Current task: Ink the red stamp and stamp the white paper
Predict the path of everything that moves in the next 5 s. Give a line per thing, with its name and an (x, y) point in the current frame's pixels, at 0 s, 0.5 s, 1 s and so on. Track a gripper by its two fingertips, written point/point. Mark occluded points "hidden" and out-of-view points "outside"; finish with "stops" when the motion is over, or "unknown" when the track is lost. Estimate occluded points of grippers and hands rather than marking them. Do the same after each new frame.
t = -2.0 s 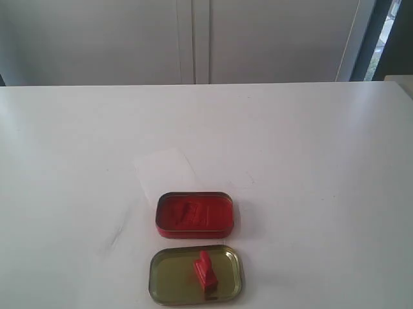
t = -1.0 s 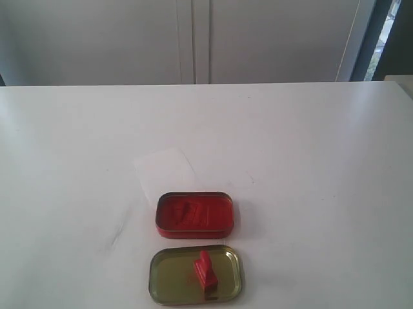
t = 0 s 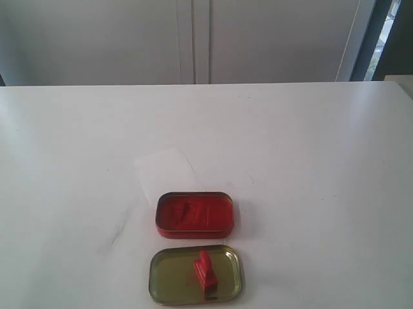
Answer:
robot's left gripper: outside outside outside outside outside outside (12, 199)/(15, 199) (80, 206)/(83, 207) (105, 196)/(108, 196) (141, 232)/(144, 232) (179, 256)/(182, 256)

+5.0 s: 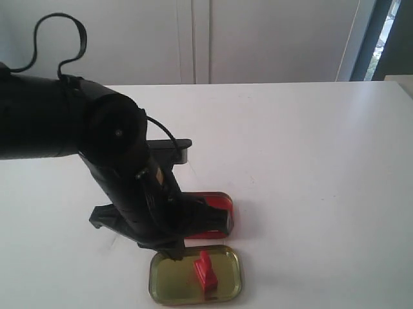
red stamp: (205, 271) (205, 271) (205, 271) (205, 271) (205, 271) (205, 271) (205, 272) (204, 273) (201, 265) (197, 255) (182, 237)
robot's left gripper: (179, 256)/(182, 256) (187, 272)/(233, 259) (193, 285)/(237, 270) (189, 280)/(233, 268) (191, 278)/(233, 265) (193, 281)/(234, 268) (195, 285)/(225, 276) (202, 286)/(216, 282) (198, 275)/(212, 272) (190, 260)/(205, 262) (170, 227)/(182, 234)

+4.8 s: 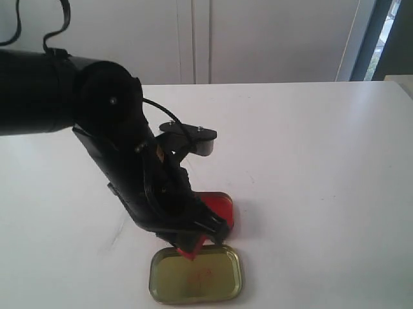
red stamp: (192, 243) (167, 228) (168, 221) (177, 214) (186, 207) (188, 205) (186, 206) stops
robot's left gripper: (182, 245)/(195, 250) (161, 223)/(170, 232) (167, 216)/(175, 225) (159, 207)/(165, 217) (180, 205)/(184, 215) (189, 201)/(192, 211) (188, 202)/(190, 212) (186, 212)/(187, 222) (184, 218)/(185, 228) stops

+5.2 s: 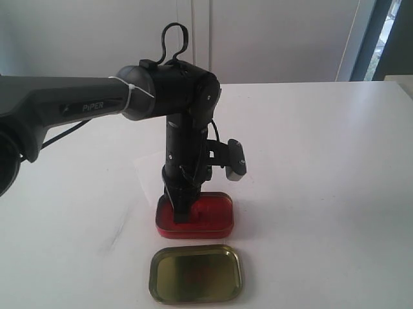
red stamp: (187, 209) (188, 207) (188, 200) (191, 197) (192, 198) (193, 198) (194, 196) (196, 191) (198, 197) stops
red ink pad tin: (194, 215) (196, 213) (196, 207) (199, 203) (200, 204) (200, 205) (202, 203) (206, 198) (209, 205) (211, 210) (208, 219)
robot's left gripper: (184, 219)/(184, 229) (187, 208)/(188, 218) (187, 200)/(188, 210) (190, 197)/(191, 207) (190, 197)/(191, 207) (192, 199)/(194, 208) (193, 194)/(194, 203) (194, 194)/(196, 204) (194, 199)/(196, 208) (201, 200)/(203, 209) (200, 204)/(201, 213)

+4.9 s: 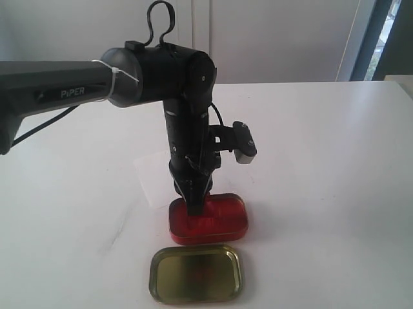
red stamp: (197, 199) (191, 196) (186, 185) (169, 169) (160, 162) (162, 164) (165, 160) (167, 165) (161, 162) (162, 166) (163, 170)
robot's left gripper: (200, 205)/(202, 214) (196, 205)/(198, 214) (191, 188)/(193, 198) (163, 166)/(166, 174) (158, 151)/(162, 158) (164, 164)/(168, 171) (164, 160)/(168, 167) (167, 163)/(171, 170) (160, 160)/(164, 166) (162, 163)/(166, 169) (162, 176)/(166, 181)

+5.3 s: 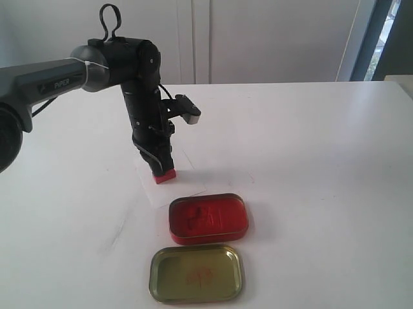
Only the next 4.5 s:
red stamp: (164, 173) (164, 173) (164, 173) (163, 173) (160, 168) (160, 160) (160, 158) (160, 145) (156, 128) (147, 132)
robot's left gripper: (162, 176)/(166, 182) (162, 179)/(166, 185) (162, 180)/(166, 186) (162, 174)/(166, 179) (160, 165)/(164, 171) (159, 158)/(164, 164) (158, 160)/(163, 165) (159, 146)/(165, 151) (158, 122)/(166, 126) (133, 140)/(142, 144)

